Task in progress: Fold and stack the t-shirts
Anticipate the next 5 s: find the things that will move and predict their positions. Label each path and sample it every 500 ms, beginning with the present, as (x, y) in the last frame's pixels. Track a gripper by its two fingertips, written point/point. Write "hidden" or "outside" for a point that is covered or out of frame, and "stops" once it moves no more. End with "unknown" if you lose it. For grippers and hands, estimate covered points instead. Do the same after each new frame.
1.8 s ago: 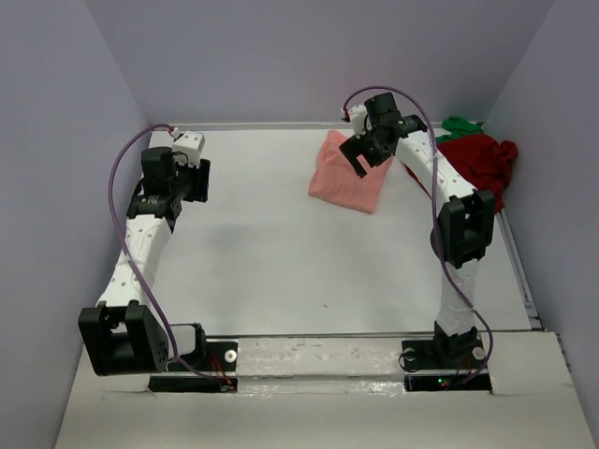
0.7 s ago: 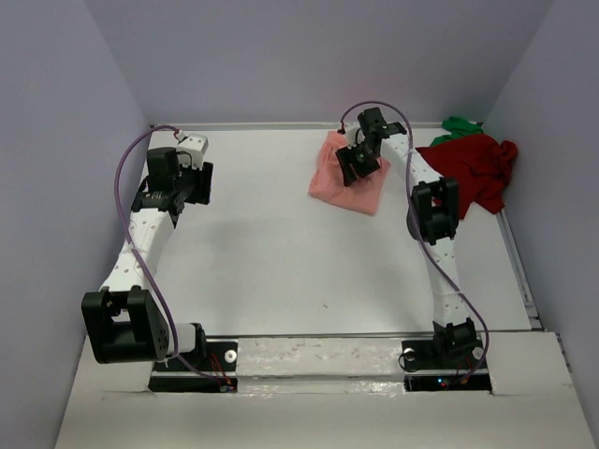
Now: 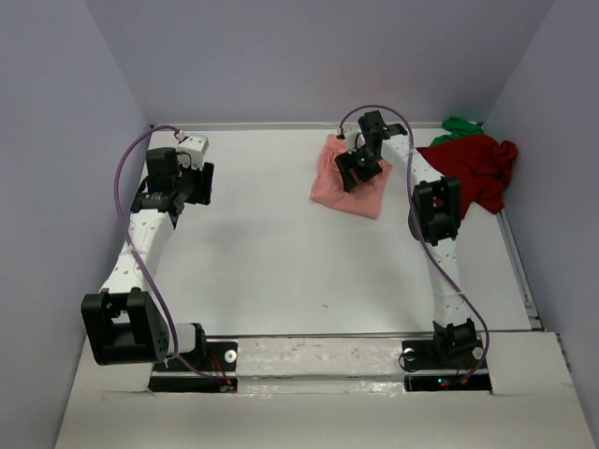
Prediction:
folded pink t-shirt: (351, 180) (339, 199) (330, 211) (330, 211) (330, 211) (330, 211) (330, 211) (330, 211) (334, 212) (339, 213) (340, 213)
left gripper: (208, 204)/(192, 203) (208, 206)/(191, 204) (208, 206)/(191, 205) (210, 206)/(193, 204) (224, 203)/(210, 206) (247, 208)/(234, 213) (279, 225)/(263, 226) (292, 229)/(281, 230) (301, 225)/(293, 227) (310, 222)/(305, 224) (315, 217)/(312, 220)
right gripper: (348, 191)/(366, 181) (339, 214)/(353, 199) (335, 222)/(347, 207) (340, 196)/(353, 193) (341, 227)/(353, 222) (345, 247)/(354, 239) (382, 228)/(389, 219) (439, 205)/(451, 198) (441, 208)/(453, 201) stops

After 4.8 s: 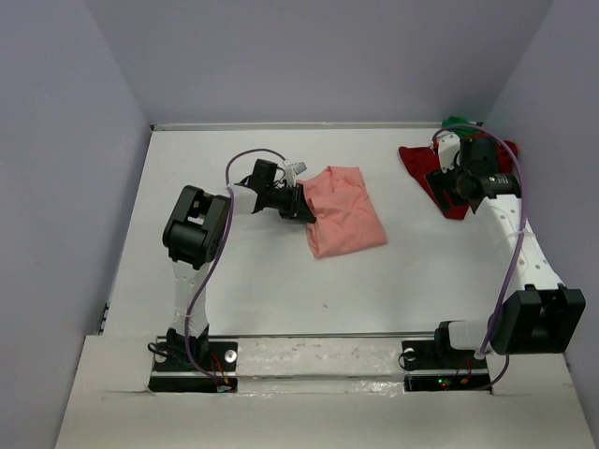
folded pink t-shirt: (342, 213) (337, 212) (330, 211) (309, 211) (280, 208) (252, 206) (229, 201) (207, 191) (190, 182) (181, 179) (175, 179)
left gripper: (315, 220)/(313, 223) (314, 211)/(312, 214) (309, 204)/(306, 207) (283, 206)/(280, 209) (254, 202)/(250, 205) (224, 198)/(220, 201) (202, 193)/(198, 196) (181, 181)/(176, 183) (163, 176)/(159, 178) (155, 176)/(150, 178) (152, 176)/(147, 178)
right gripper: (444, 211)/(457, 204) (443, 212)/(456, 204) (443, 213)/(456, 205) (441, 215)/(455, 207) (439, 217)/(453, 209) (437, 219)/(451, 211) (436, 222)/(450, 214) stops

